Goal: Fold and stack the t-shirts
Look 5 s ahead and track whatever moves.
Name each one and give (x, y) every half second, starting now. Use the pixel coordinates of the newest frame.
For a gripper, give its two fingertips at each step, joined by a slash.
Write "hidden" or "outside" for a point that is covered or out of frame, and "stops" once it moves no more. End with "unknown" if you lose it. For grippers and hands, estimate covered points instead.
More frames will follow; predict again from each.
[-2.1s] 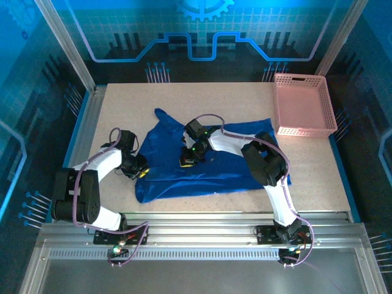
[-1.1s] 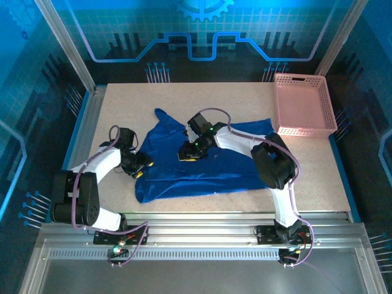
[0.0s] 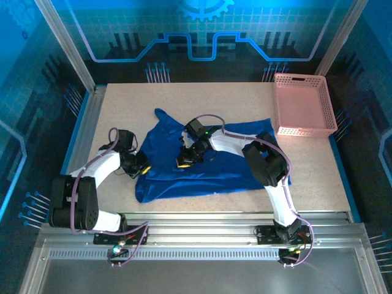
robot's left gripper: (148, 169)/(148, 168) (147, 161)/(148, 161) (149, 152)/(149, 152) (150, 147)/(152, 146) (142, 146)/(154, 138) (156, 176)/(163, 171) (147, 181)/(156, 173) (154, 108)/(162, 99) (159, 112)/(166, 105) (159, 118)/(165, 112) (165, 108)/(166, 107)
robot's right gripper: (179, 166)/(179, 166) (180, 155)/(180, 155) (184, 148)/(185, 148) (187, 146)/(188, 146) (193, 146)/(206, 145) (236, 171)/(249, 174) (236, 179)/(251, 184) (236, 150)/(254, 155) stops

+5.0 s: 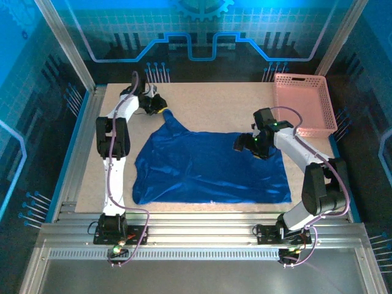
robot's left gripper: (165, 108)/(167, 107) (165, 116)/(165, 116) (153, 98)/(153, 98) (152, 98)/(152, 98) (154, 109)/(154, 109) (132, 118)/(132, 118) (133, 119)/(133, 119) (132, 122)/(132, 122) stops
robot's right gripper: (237, 149)/(254, 155) (238, 152)/(255, 159) (250, 156)/(266, 165) (257, 150)/(271, 160) (262, 129)/(275, 137) (254, 123)/(267, 129) (251, 126)/(264, 130) (263, 123)/(276, 129) (243, 113)/(255, 119) (254, 120)/(266, 125) (257, 123)/(265, 126)

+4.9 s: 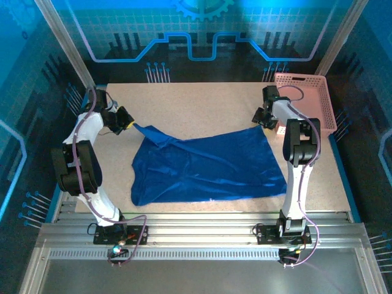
blue t-shirt: (208, 166) (208, 166) (208, 164) (206, 165) (205, 169) (206, 173) (207, 174) (207, 175) (206, 173) stops
robot's left gripper: (132, 122)/(133, 122) (133, 123)/(133, 123) (133, 113)/(133, 113) (135, 122)/(135, 122) (134, 159)/(135, 159) (132, 160)/(132, 159) (134, 162)/(134, 162) (137, 184)/(139, 178) (139, 147)/(146, 138) (151, 148)/(153, 146) (151, 147)/(153, 145)
robot's right gripper: (256, 122)/(266, 126) (258, 125)/(259, 126) (259, 121)/(260, 122) (269, 122)/(270, 122) (275, 141)/(275, 141) (282, 153)/(283, 154) (281, 156)/(281, 156) (280, 159)/(281, 160) (247, 143)/(258, 147) (172, 176)/(179, 174) (165, 176)/(173, 173)

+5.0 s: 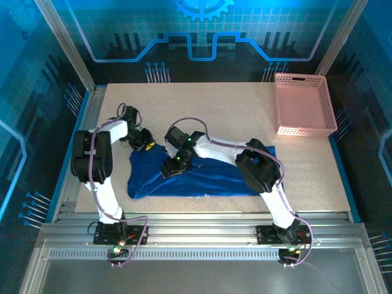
robot's right gripper: (165, 176)/(173, 174) (164, 172)/(172, 169) (169, 170)/(169, 170) (174, 171)/(174, 171) (168, 178)/(175, 175) (166, 177)/(173, 174) (172, 174)/(175, 172) (178, 175)/(178, 175) (171, 175)/(180, 171) (171, 176)/(177, 173) (181, 173)/(181, 173)

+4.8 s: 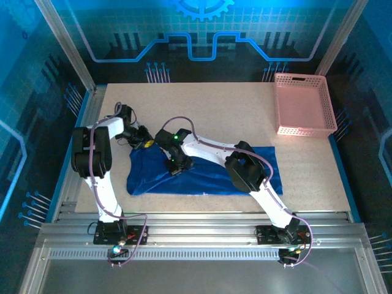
blue t-shirt: (202, 169) (201, 168) (201, 168) (201, 167) (209, 155) (220, 137) (218, 136) (209, 138) (201, 141) (196, 143) (196, 143)
robot's left gripper: (151, 144)/(152, 143) (151, 143)/(152, 142) (147, 136)/(154, 127) (148, 164)/(158, 156) (173, 143)/(175, 142) (195, 105)/(197, 103) (197, 102)/(201, 95) (175, 81)/(185, 67) (140, 146)/(154, 134) (150, 199)/(161, 188) (165, 202)/(177, 194)
robot's right gripper: (177, 173)/(177, 173) (183, 173)/(184, 173) (195, 179)/(209, 172) (246, 158)/(261, 161) (243, 179)/(247, 180) (204, 189)/(206, 190) (238, 164)/(242, 165) (241, 188)/(244, 189) (186, 193)/(189, 193) (200, 185)/(214, 184) (219, 194)/(231, 196)

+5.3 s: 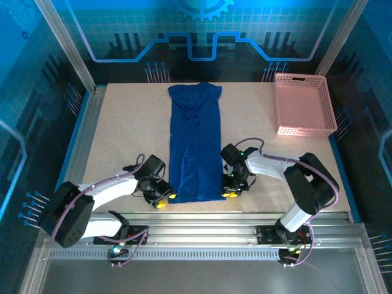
blue t-shirt: (196, 143) (196, 137) (195, 132) (195, 128) (195, 125) (195, 124) (193, 132) (190, 146) (187, 138) (185, 137) (184, 148)
robot's left gripper: (166, 203)/(174, 197) (179, 195)/(180, 194) (175, 155)/(176, 155) (176, 122)/(176, 122) (163, 123)/(177, 110) (167, 156)/(175, 145) (176, 154)/(177, 154) (169, 171)/(169, 171) (167, 131)/(167, 130) (167, 126)/(167, 126) (155, 168)/(156, 168)
robot's right gripper: (224, 195)/(228, 195) (217, 197)/(218, 197) (219, 162)/(219, 162) (219, 132)/(220, 133) (224, 126)/(234, 131) (208, 158)/(219, 162) (213, 157)/(214, 157) (214, 176)/(214, 176) (212, 132)/(213, 133) (208, 133)/(208, 133) (196, 178)/(198, 178)

